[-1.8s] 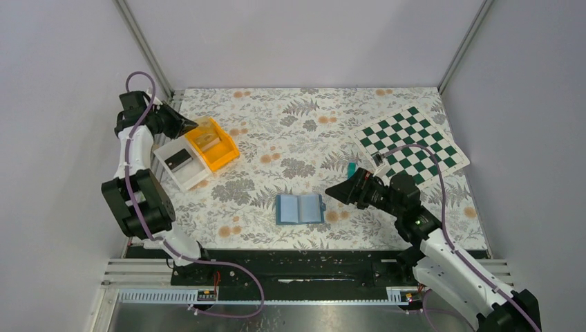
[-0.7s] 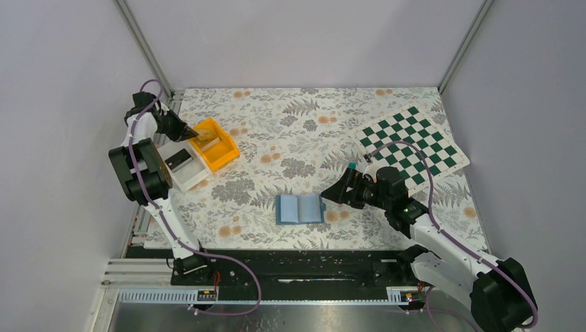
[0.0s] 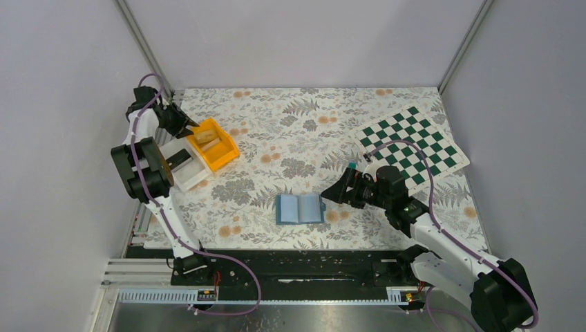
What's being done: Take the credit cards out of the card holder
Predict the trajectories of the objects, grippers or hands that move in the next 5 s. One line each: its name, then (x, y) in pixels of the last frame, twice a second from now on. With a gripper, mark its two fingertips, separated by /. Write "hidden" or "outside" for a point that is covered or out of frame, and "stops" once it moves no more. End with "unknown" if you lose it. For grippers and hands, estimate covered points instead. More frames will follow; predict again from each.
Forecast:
robot's left gripper: (193, 131)/(197, 125) (185, 124)/(192, 116) (262, 144)/(283, 139) (288, 203)/(292, 203) (290, 212)/(290, 212) (290, 213)/(290, 213) (291, 213)/(291, 213) (288, 209)/(289, 209) (276, 202)/(281, 200) (280, 203)/(283, 202) (282, 215)/(283, 214)
robot's right gripper: (322, 194)/(337, 197) (322, 195)/(337, 198) (321, 190)/(336, 193) (311, 203)/(322, 205) (304, 203)/(316, 206) (305, 201)/(317, 204) (302, 202)/(310, 204) (299, 203)/(305, 204) (289, 209)/(295, 210) (292, 208)/(299, 209) (295, 205)/(301, 206)

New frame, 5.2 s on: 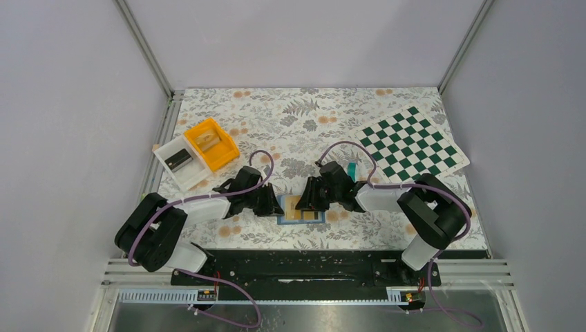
second gold credit card: (293, 208) (292, 206) (292, 205) (300, 205) (307, 202) (307, 192) (305, 196) (302, 201) (300, 206) (300, 208) (295, 192)
robot's left gripper: (283, 214)/(284, 214) (284, 214)/(285, 213) (284, 213)/(285, 213) (286, 212)/(287, 212) (286, 211)/(287, 211) (283, 200)/(293, 197) (297, 194)/(301, 193) (300, 199)/(300, 199) (298, 214)/(298, 214) (298, 217)/(298, 217) (284, 196)/(293, 195)
robot's right gripper: (296, 207)/(302, 208) (295, 204)/(298, 205) (297, 204)/(297, 204) (306, 204)/(306, 204) (312, 199)/(312, 199) (313, 190)/(313, 190) (308, 186)/(308, 186) (309, 190)/(314, 192) (309, 189)/(312, 187) (301, 202)/(302, 202) (297, 182)/(297, 182)

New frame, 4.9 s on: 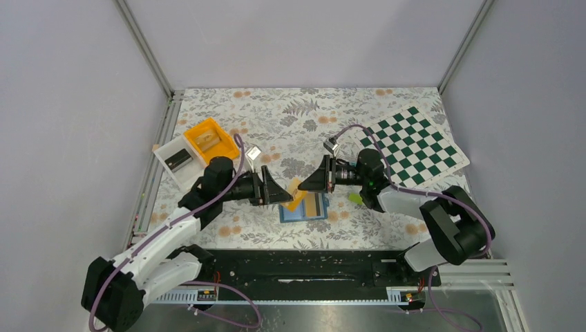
second gold credit card: (295, 194) (293, 174) (284, 167) (243, 134) (214, 133) (203, 134) (202, 134) (204, 135) (204, 137) (202, 138) hidden
robot's left gripper: (284, 199)/(293, 198) (287, 185)/(290, 184) (287, 183)/(287, 183) (246, 140)/(246, 140) (204, 136)/(204, 136) (199, 136)/(199, 136) (200, 135)/(200, 135) (198, 137)/(199, 136) (194, 139)/(198, 134) (190, 129)/(200, 118) (219, 140)/(240, 129)
robot's right gripper: (298, 187)/(298, 187) (300, 170)/(300, 170) (301, 169)/(300, 171) (306, 176)/(307, 182) (321, 192)/(330, 188) (322, 195)/(333, 192) (322, 194)/(334, 191) (321, 194)/(334, 192) (322, 195)/(335, 193) (323, 196)/(338, 195) (325, 198)/(341, 198)

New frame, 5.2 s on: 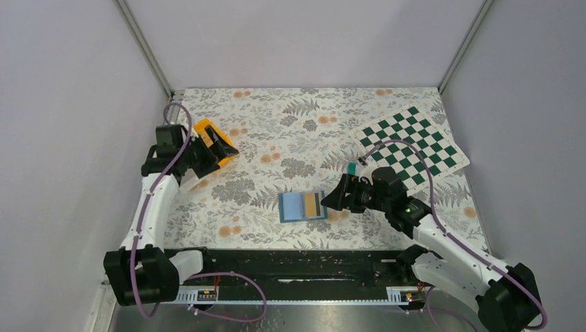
robot's left gripper: (221, 166)/(238, 152) (260, 193)/(275, 189) (291, 206)/(300, 204) (296, 209)/(303, 207) (303, 208)/(307, 207) (307, 204)/(312, 203) stops
robot's right gripper: (321, 202)/(336, 203) (304, 196)/(316, 198) (307, 196)/(317, 197) (313, 200)/(321, 201) (315, 200)/(320, 201) (315, 200)/(321, 201) (316, 200)/(321, 201) (316, 200)/(321, 201) (316, 200)/(320, 201) (315, 200)/(319, 201) (321, 201)/(327, 202)

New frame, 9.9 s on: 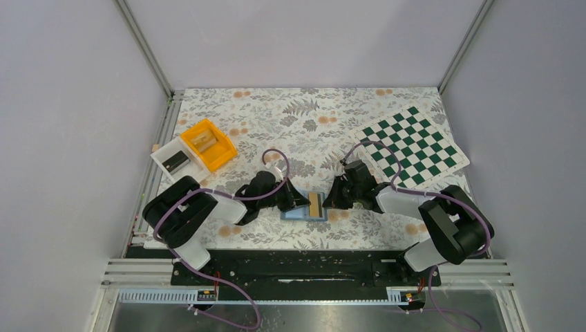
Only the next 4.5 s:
gold credit card with black stripe: (315, 205) (313, 208) (313, 207) (313, 208) (312, 208) (310, 208) (309, 208) (303, 208) (296, 205) (292, 201)
robot's left gripper: (311, 203)/(311, 203) (306, 207)/(306, 207) (302, 208)/(304, 207) (301, 209)/(304, 208) (302, 208)/(305, 207) (303, 208)/(306, 207) (305, 208)/(305, 208) (299, 208)/(299, 208) (289, 204)/(289, 204) (286, 203)/(286, 203)
robot's right gripper: (323, 205)/(324, 205) (324, 205)/(325, 205) (324, 203)/(325, 203) (320, 200)/(324, 201) (316, 203)/(321, 204) (314, 204)/(318, 205) (314, 204)/(317, 205) (314, 204)/(317, 205) (316, 204)/(319, 205) (302, 202)/(307, 198)

